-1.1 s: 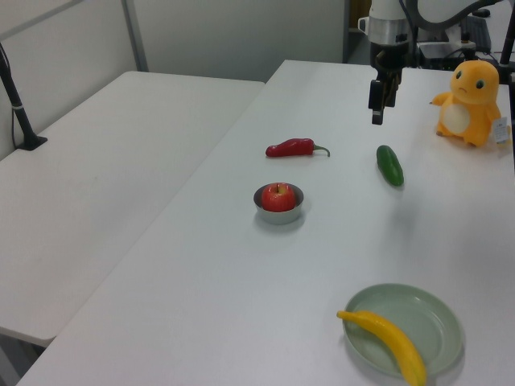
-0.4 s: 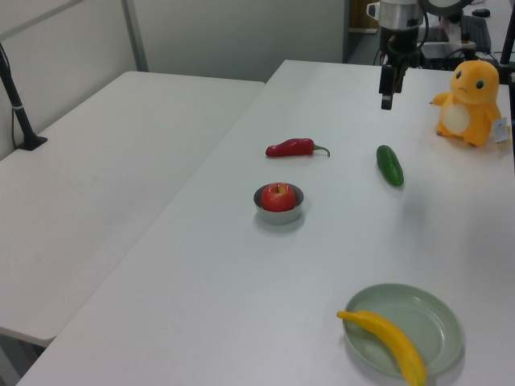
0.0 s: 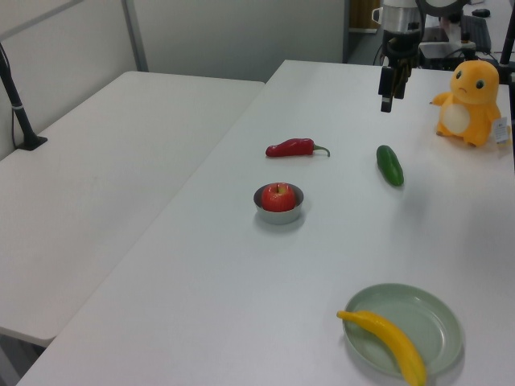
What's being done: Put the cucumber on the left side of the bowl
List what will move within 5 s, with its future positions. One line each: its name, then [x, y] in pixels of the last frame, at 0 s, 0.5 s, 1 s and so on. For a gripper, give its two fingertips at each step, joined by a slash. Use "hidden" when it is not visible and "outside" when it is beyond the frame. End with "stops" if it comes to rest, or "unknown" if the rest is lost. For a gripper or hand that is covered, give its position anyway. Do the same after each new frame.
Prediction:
green cucumber: [389, 166] [389, 166] [389, 166] [389, 166] [388, 166] [383, 163] [349, 141] [306, 152] [284, 173] [283, 198] [283, 210]
gripper: [398, 99]/[386, 112] [392, 117]/[365, 124] [410, 129]/[378, 133] [398, 151]/[367, 154] [390, 160]/[371, 163] [382, 158]/[368, 161] [346, 133]/[332, 136] [300, 145]/[289, 148] [275, 166]/[266, 173] [273, 192]/[266, 201] [274, 202]/[267, 212]

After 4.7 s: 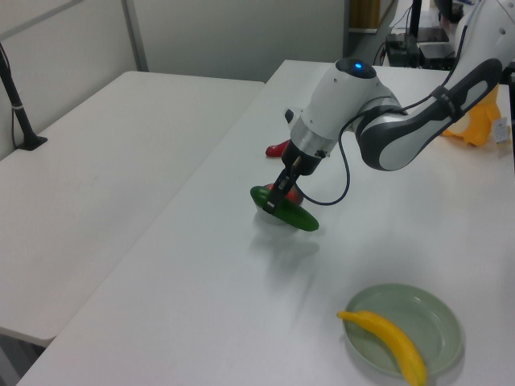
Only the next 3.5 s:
green cucumber: [284, 208] [282, 212] [280, 219] [277, 232] [276, 236] [277, 235] stops
gripper: [275, 201]/[267, 210] [271, 203]/[264, 213] [272, 209]/[266, 219] [277, 200]/[265, 221] [269, 186]/[257, 206] [303, 139]/[289, 158] [366, 101]/[352, 120] [381, 109]/[364, 125]

